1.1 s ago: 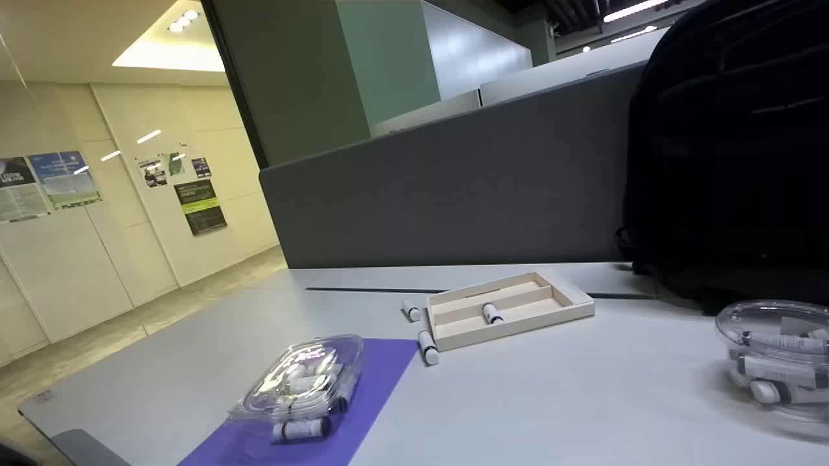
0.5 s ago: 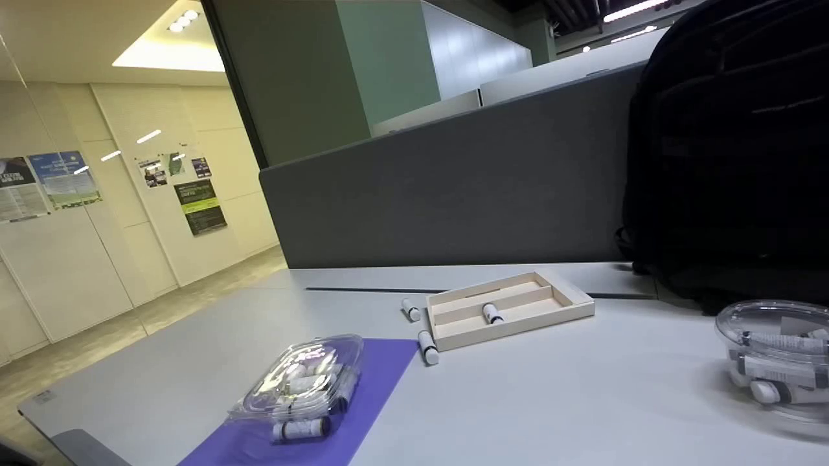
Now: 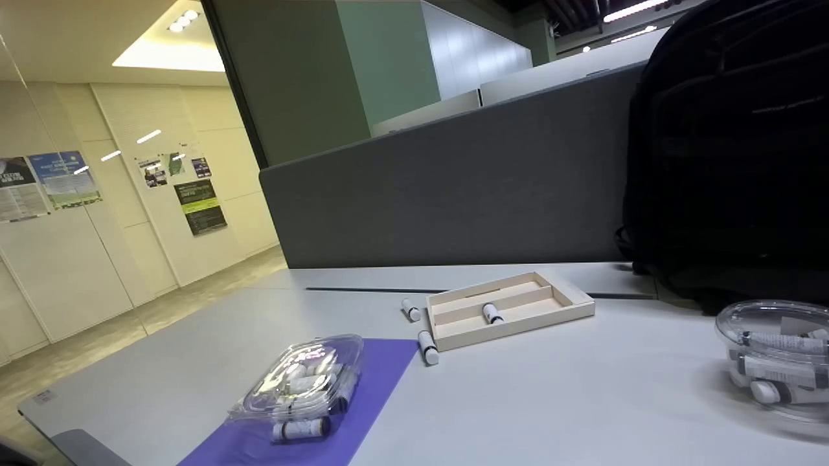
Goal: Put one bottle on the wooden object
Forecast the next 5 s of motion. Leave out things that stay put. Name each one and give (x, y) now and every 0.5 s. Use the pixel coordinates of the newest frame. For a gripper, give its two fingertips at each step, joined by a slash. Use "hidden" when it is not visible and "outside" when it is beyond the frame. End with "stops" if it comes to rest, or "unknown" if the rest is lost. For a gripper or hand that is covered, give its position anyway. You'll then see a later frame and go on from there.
gripper: outside outside/(255, 31) (423, 92)/(351, 117) (440, 140)/(390, 166) (438, 141)/(390, 167) (440, 183)/(398, 206) (429, 234)/(391, 252) (429, 250)/(391, 266) (425, 277)/(389, 294) (420, 291)/(386, 307) (414, 293)/(382, 308)

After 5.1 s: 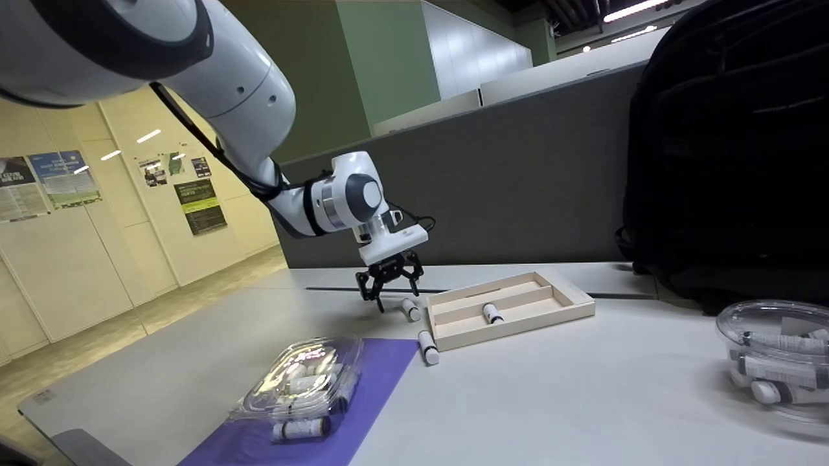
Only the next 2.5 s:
small white bottle with dark cap: (411, 309) (408, 309) (410, 292) (419, 287) (431, 295) (443, 302)
gripper: (415, 294)/(384, 309) (413, 304)/(398, 311) (410, 292)/(400, 296) (430, 264)/(419, 269) (450, 275)/(439, 279) (451, 288)/(431, 295)

